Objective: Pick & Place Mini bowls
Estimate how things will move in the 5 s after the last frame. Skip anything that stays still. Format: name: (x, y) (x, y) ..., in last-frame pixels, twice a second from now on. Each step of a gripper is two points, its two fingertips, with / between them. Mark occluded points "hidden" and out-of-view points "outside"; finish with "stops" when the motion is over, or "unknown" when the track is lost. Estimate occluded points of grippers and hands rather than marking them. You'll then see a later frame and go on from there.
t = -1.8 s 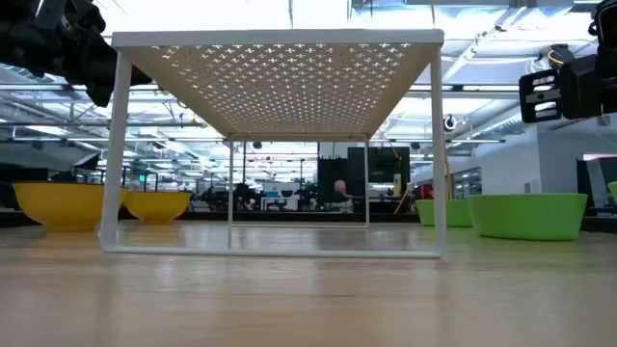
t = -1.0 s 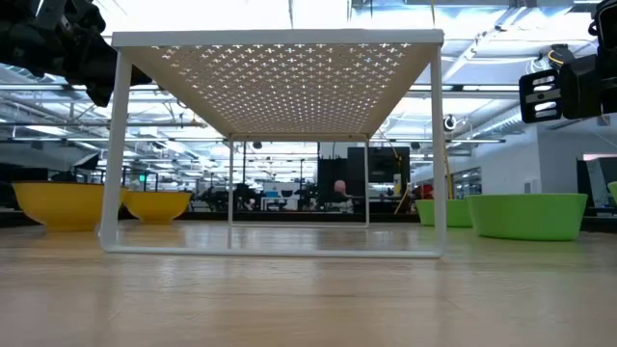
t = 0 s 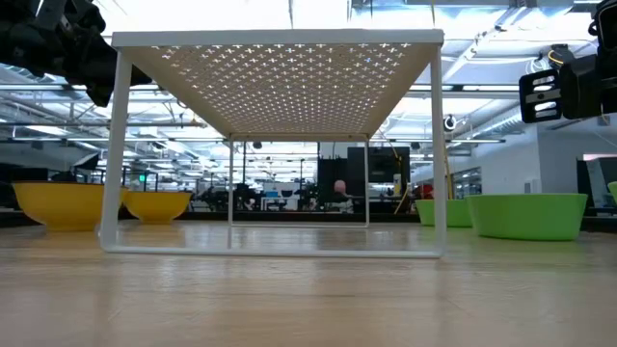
green mini bowl: (450, 213) (450, 213) (450, 213) (450, 213) (450, 213) (450, 213) (450, 213) (450, 213) (450, 213) (449, 211) (440, 192)
robot's right gripper: (577, 111)/(542, 116) (577, 112)/(542, 116) (577, 112)/(542, 116) (577, 112)/(542, 116) (545, 79)/(516, 87) (543, 28)/(516, 48) (446, 70)/(442, 82) (396, 154)/(405, 155) (402, 202)/(412, 202) (410, 221)/(417, 218) (406, 188)/(406, 188)

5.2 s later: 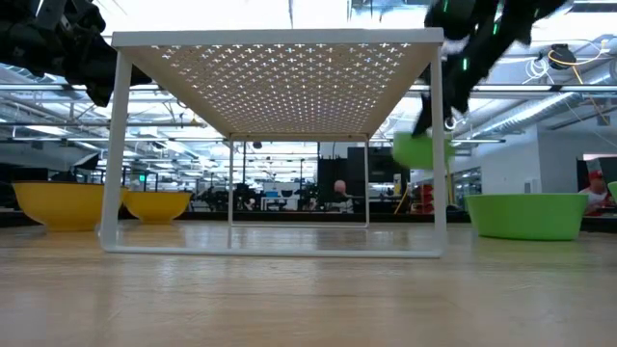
robot's right gripper: (394, 138)/(394, 138) (353, 58)/(353, 58) (329, 100)/(329, 100) (328, 97)/(328, 97) (318, 99)/(319, 100) (314, 89)/(317, 91) (371, 60)/(373, 68) (460, 144)/(458, 149) (484, 216)/(482, 218) (489, 228)/(486, 228) (487, 227)/(487, 227)

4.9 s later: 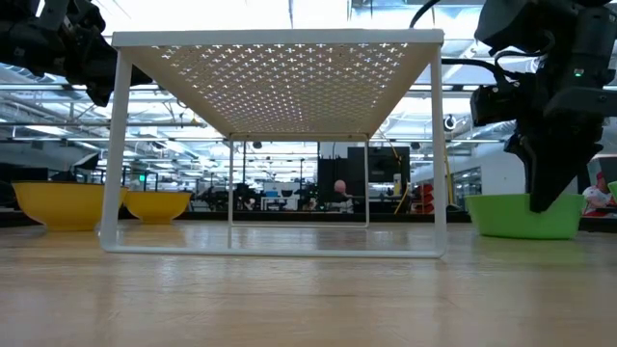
green mini bowl: (525, 216) (528, 216) (528, 216) (528, 216) (524, 216) (521, 216) (518, 216) (515, 215) (512, 213) (506, 201) (500, 185)
robot's right gripper: (487, 228)/(487, 228) (487, 227)/(487, 227) (487, 228)/(487, 228) (487, 228)/(487, 228) (487, 228)/(487, 228) (487, 228)/(487, 228) (488, 228)/(488, 228) (488, 228)/(488, 228) (488, 228)/(488, 228) (487, 225)/(487, 225) (474, 188)/(474, 188)

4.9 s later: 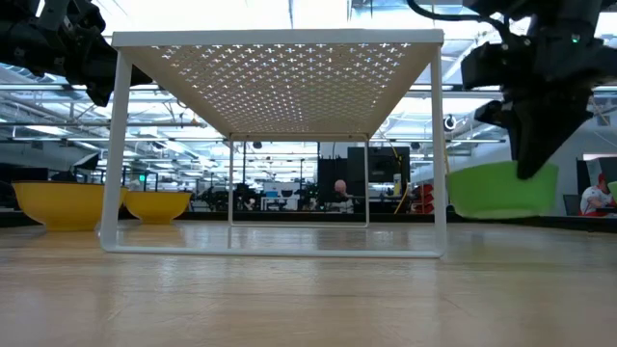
green mini bowl: (502, 190) (492, 167) (473, 143) (455, 115) (443, 90) (434, 73) (422, 50) (412, 13) (406, 3) (387, 17) (358, 27)
robot's right gripper: (477, 195)/(477, 195) (465, 171)/(465, 171) (450, 149)/(450, 149) (436, 119)/(436, 119) (426, 93)/(426, 93) (419, 75)/(419, 75) (409, 52)/(409, 52) (402, 19)/(402, 19) (398, 5)/(398, 5) (380, 18)/(380, 18) (349, 42)/(349, 42)

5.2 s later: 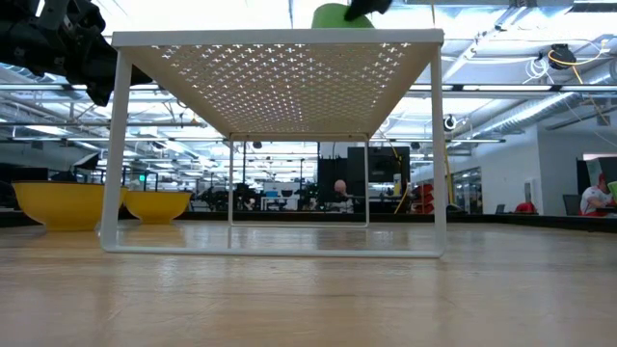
green mini bowl: (343, 29) (326, 29) (345, 44) (344, 42) (343, 42) hidden hidden hidden hidden hidden hidden
robot's right gripper: (332, 33)/(332, 33) (318, 35)/(318, 35) (337, 49)/(337, 49) (336, 48)/(336, 48) (334, 51)/(334, 51) (334, 72)/(334, 72) (331, 83)/(331, 83) (322, 79)/(322, 79) (322, 79)/(322, 79) (323, 95)/(323, 95) (317, 91)/(317, 91)

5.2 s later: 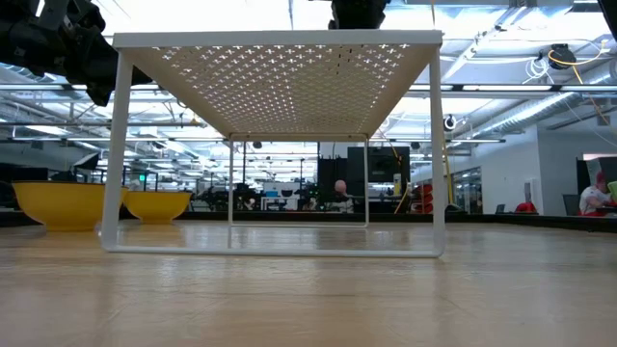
robot's right gripper: (316, 87)/(316, 88) (316, 83)/(316, 86) (339, 30)/(337, 39) outside/(425, 4) (552, 131)/(526, 135) (591, 198)/(556, 199) (588, 224)/(551, 224) (588, 224)/(550, 224) (564, 223)/(545, 223) (562, 223)/(559, 223) (576, 223)/(545, 223)

